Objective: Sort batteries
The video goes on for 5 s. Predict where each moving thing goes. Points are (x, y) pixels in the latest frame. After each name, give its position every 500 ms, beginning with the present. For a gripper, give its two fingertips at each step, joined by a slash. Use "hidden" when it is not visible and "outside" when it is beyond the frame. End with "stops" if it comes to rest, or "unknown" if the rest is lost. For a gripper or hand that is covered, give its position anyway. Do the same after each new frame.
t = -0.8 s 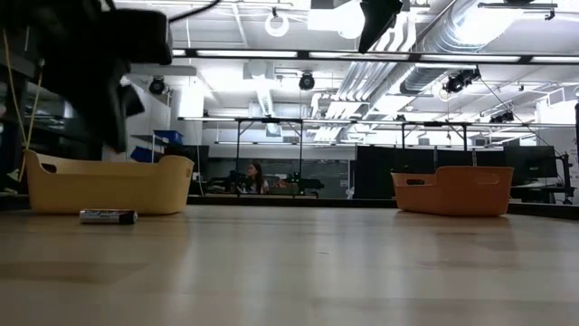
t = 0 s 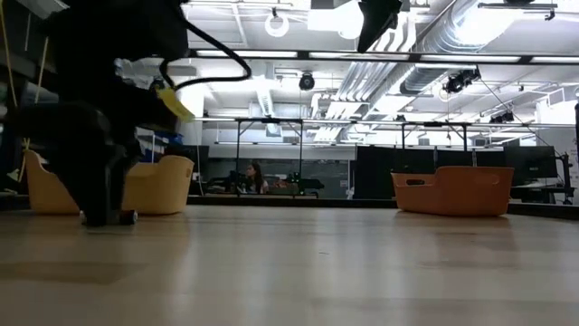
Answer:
black and silver battery: (109, 216) (214, 140) (338, 119) (413, 107) hidden hidden hidden hidden hidden hidden hidden
robot's left gripper: (103, 234)/(91, 240) (215, 144)/(216, 143) (354, 111)/(355, 109) (436, 122)/(438, 120) (424, 121)/(435, 107) (340, 43)/(341, 42) (213, 38)/(213, 38) (175, 80)/(175, 80) (174, 80)/(174, 80) (174, 80)/(174, 80) (154, 116)/(154, 116)
robot's right gripper: (360, 53)/(360, 53) (356, 46)/(356, 46) (358, 6)/(358, 6) (357, 5)/(357, 5) (357, 5)/(357, 5) (378, 12)/(378, 12) (409, 34)/(409, 34) (412, 23)/(412, 23) (434, 59)/(434, 59) (460, 78)/(460, 78) (460, 95)/(460, 95)

